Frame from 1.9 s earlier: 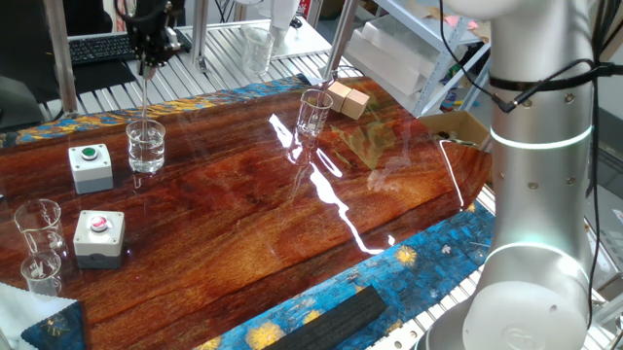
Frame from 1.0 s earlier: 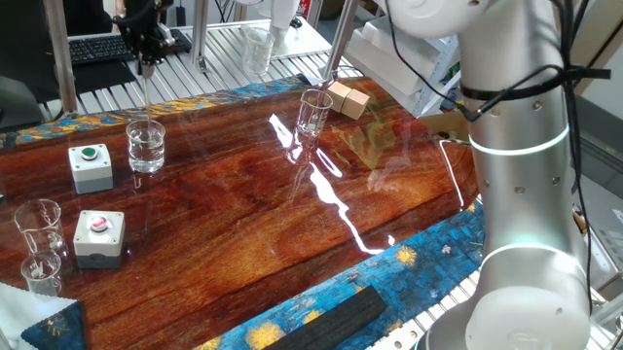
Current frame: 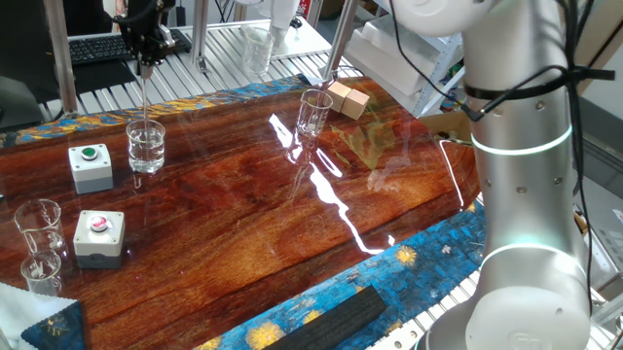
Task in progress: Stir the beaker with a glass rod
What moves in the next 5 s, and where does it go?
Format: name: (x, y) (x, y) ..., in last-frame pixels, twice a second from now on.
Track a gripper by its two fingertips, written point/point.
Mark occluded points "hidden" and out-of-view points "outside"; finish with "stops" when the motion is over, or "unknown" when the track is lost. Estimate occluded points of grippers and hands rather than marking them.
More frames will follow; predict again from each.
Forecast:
glass stirring rod: (145, 103) (147, 105) (144, 104) (143, 106) (142, 108) (142, 111) (149, 118) (158, 126) (167, 134) stops
gripper: (142, 75)/(144, 76) (145, 78)/(147, 80) (142, 78)/(144, 80) (142, 82)/(145, 84) (141, 83)/(143, 85) (136, 82)/(149, 92) (135, 82)/(150, 92) (132, 80)/(154, 94) (131, 80)/(155, 94) (143, 83)/(162, 92) (161, 86)/(180, 92)

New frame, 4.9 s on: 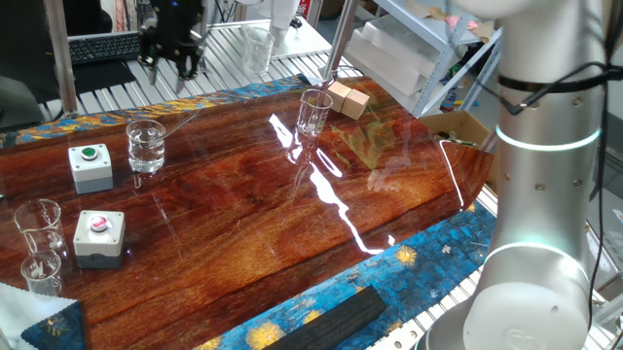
gripper: (161, 86)/(180, 92) (180, 87)/(199, 91) (189, 90)/(208, 92) (191, 90)/(205, 91) (197, 90)/(197, 90) (201, 92)/(201, 92) (196, 89)/(196, 89) (201, 92)/(201, 92) (222, 101)/(222, 101) stops

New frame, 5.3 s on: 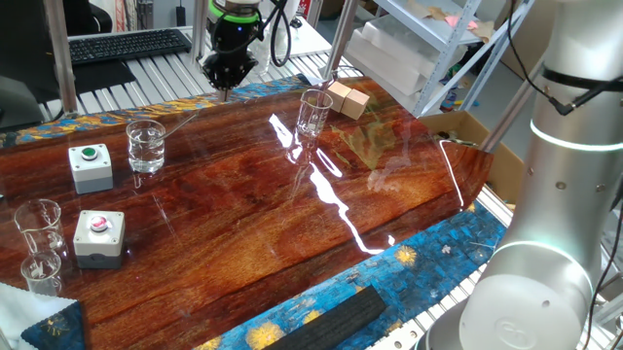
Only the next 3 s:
gripper: (223, 100)/(223, 100) (223, 101)/(223, 101) (223, 101)/(223, 101) (235, 109)/(239, 108) (242, 121)/(260, 116) (252, 138)/(282, 130) (249, 142)/(279, 134)

